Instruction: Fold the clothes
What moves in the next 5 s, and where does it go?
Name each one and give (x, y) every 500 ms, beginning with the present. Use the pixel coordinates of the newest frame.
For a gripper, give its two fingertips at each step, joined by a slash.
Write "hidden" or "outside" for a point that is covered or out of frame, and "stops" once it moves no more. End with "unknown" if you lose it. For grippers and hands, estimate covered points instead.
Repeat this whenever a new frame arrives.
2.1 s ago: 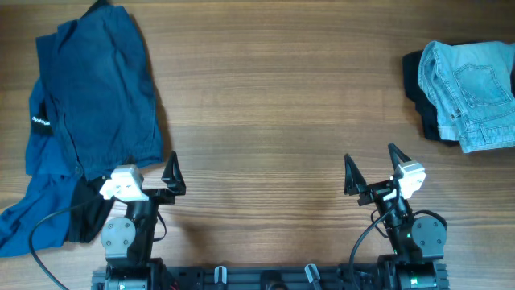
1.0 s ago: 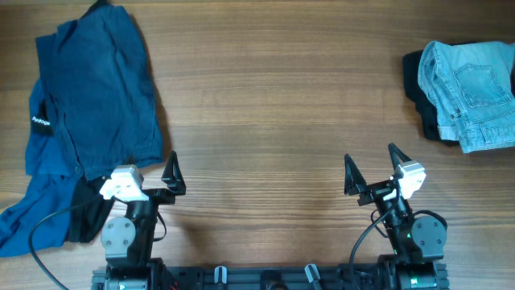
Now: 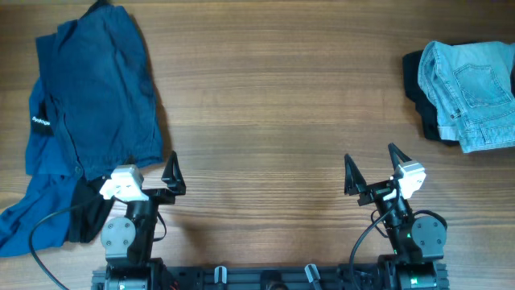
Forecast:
navy blue shorts: (101, 93) (101, 93) (101, 93) (101, 93) (101, 93) (101, 93) (101, 93) (102, 93) (116, 81) (203, 60) (235, 73)
robot's left gripper: (130, 156)/(170, 152) (130, 156)/(170, 151) (135, 155)/(173, 151) (122, 133)/(163, 123) (126, 107)/(167, 96) (140, 121)/(174, 109) (141, 134)/(167, 125) (151, 141)/(151, 141) (142, 58)/(142, 58) outside outside
robot's right gripper: (348, 156)/(387, 145) (349, 155)/(389, 145) (352, 152)/(390, 143) (349, 143)/(388, 133) (320, 101)/(351, 92) (305, 102)/(334, 92) (309, 98)/(344, 92) (308, 97)/(343, 92) (322, 87)/(353, 87) (337, 100)/(364, 97) (300, 112)/(324, 96)

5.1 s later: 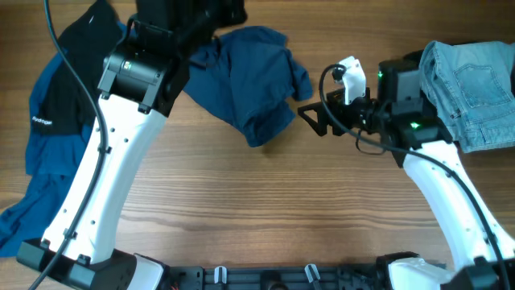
navy blue shorts: (238, 78) (238, 78) (242, 77) (248, 75) (257, 72) (274, 64) (277, 63) (277, 63) (279, 69) (288, 95) (291, 106)
robot's left gripper: outside (193, 82)/(219, 77) (165, 86)/(191, 77) (168, 89)/(193, 81) (170, 84)/(192, 77) (171, 83)/(191, 77) (172, 85)/(194, 80) (171, 84)/(195, 79) (171, 85)/(195, 79) (171, 86)/(194, 81) (171, 95)/(194, 90)
robot's right gripper: (301, 110)/(327, 97) (272, 106)/(295, 104) (241, 114)/(259, 111) (253, 112)/(253, 112) (324, 24)/(324, 24) (333, 6)/(339, 6) (306, 67)/(334, 71) (284, 112)/(304, 113) (297, 97)/(298, 97) (315, 52)/(316, 52) (327, 76)/(343, 74)

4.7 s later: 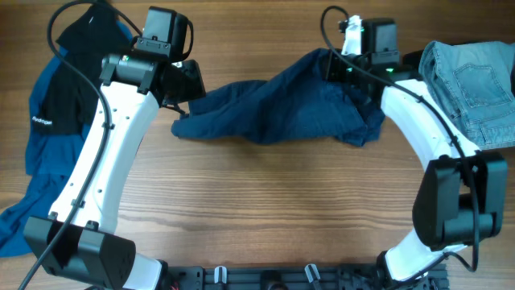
navy blue shorts: (291, 105) (290, 106) (290, 107) (290, 107) (290, 107) (293, 94) (284, 102) (273, 115) (277, 118) (285, 121) (289, 125)
robot's left gripper: (170, 89)/(194, 84) (178, 101)/(200, 94) (178, 118)/(200, 110) (167, 138)/(190, 127) (169, 134)/(192, 124) (181, 116)/(181, 116) (109, 40)/(109, 40) (110, 80)/(110, 80) (139, 80)/(139, 80) (155, 109)/(155, 109) (166, 117)/(166, 117)
robot's right gripper: (320, 61)/(326, 61) (323, 80)/(338, 75) (310, 90)/(310, 89) (309, 89)/(310, 88) (309, 88)/(310, 88) (316, 71)/(316, 71) (370, 37)/(371, 37) (356, 91)/(356, 91) (343, 78)/(343, 78) (332, 79)/(332, 79) (334, 76)/(345, 77)

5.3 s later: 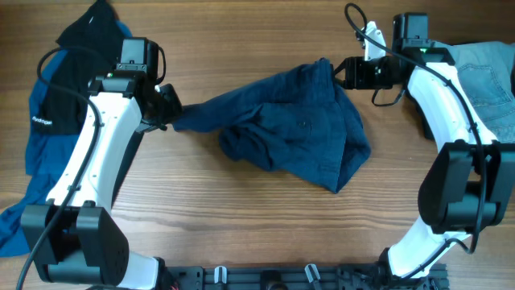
navy blue shorts: (288, 125) (287, 124) (286, 124) (292, 115) (298, 102) (299, 103) (299, 103) (292, 91) (284, 77) (275, 65) (258, 83)
robot's left gripper: (162, 116)/(170, 113) (149, 136)/(182, 123) (152, 137)/(183, 124) (153, 134)/(183, 121) (146, 115)/(179, 102) (171, 88)/(199, 82) (177, 72)/(203, 68) (184, 71)/(201, 69) (193, 64)/(193, 64) (128, 17)/(128, 17) (70, 80)/(70, 80)
robot's right gripper: (331, 76)/(346, 76) (323, 83)/(334, 82) (314, 87)/(322, 86) (331, 50)/(331, 50) (341, 54)/(342, 54) (341, 54)/(341, 54) (341, 53)/(341, 53) (341, 53)/(341, 53) (341, 52)/(341, 52) (368, 11)/(369, 11) (370, 32)/(371, 32)

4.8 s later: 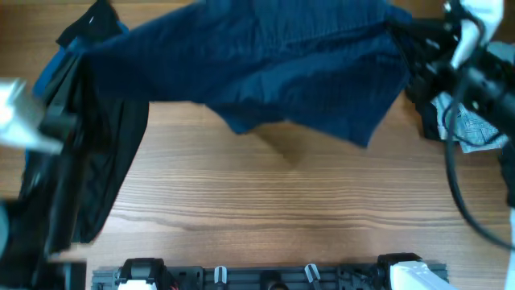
navy blue shorts: (267, 63) (245, 113) (267, 90) (267, 97) (267, 100) (263, 97) (256, 93) (249, 89) (245, 87) stops
robot's left gripper: (82, 59)/(82, 59) (79, 71)/(79, 71) (137, 39)/(137, 39) (135, 30)/(173, 21) (170, 117)/(207, 105) (204, 181)/(231, 169) (209, 160)/(218, 154) (174, 106)/(174, 106) (163, 96)/(163, 96) (164, 101)/(164, 101) (160, 119)/(160, 119)
robot's right gripper: (386, 26)/(386, 26) (330, 24)/(330, 24) (323, 16)/(323, 16) outside (345, 57)/(375, 65) (342, 74)/(371, 81) (341, 77)/(370, 84) (337, 114)/(359, 119) (309, 139)/(329, 147) (288, 142)/(305, 153) (334, 119)/(334, 119)

